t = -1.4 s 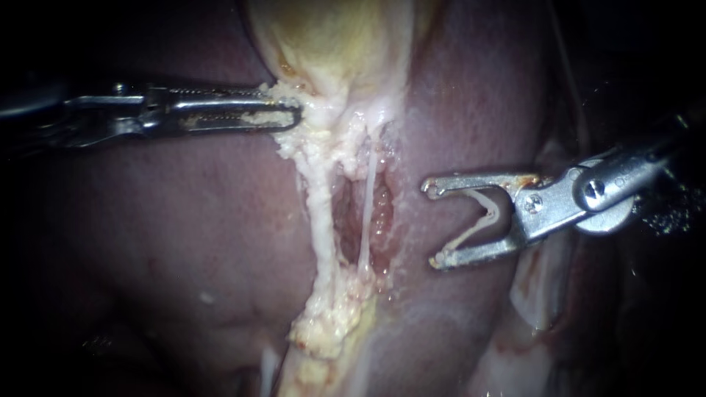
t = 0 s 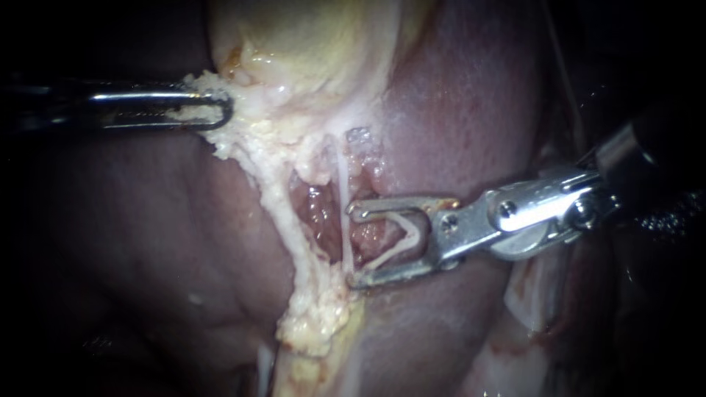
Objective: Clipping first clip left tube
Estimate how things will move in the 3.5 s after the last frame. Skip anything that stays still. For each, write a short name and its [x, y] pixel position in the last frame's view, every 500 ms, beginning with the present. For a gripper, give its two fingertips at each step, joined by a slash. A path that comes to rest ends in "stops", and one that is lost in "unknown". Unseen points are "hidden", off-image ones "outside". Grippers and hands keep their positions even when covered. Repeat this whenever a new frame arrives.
white surgical clip: [388, 237] [343, 256] [326, 271] [303, 281] [291, 292] [287, 312] [276, 313] [268, 299]
thick white duct: [287, 218] [285, 223] [282, 223] [278, 225] [275, 230] [271, 239] stops
right gripper: [351, 210]/[350, 282] [308, 229]/[306, 301] [286, 244]/[287, 316] [259, 257]/[263, 323] [245, 270]/[252, 333] [240, 291]/[248, 355] [232, 302]/[236, 345] [228, 294]/[231, 312]

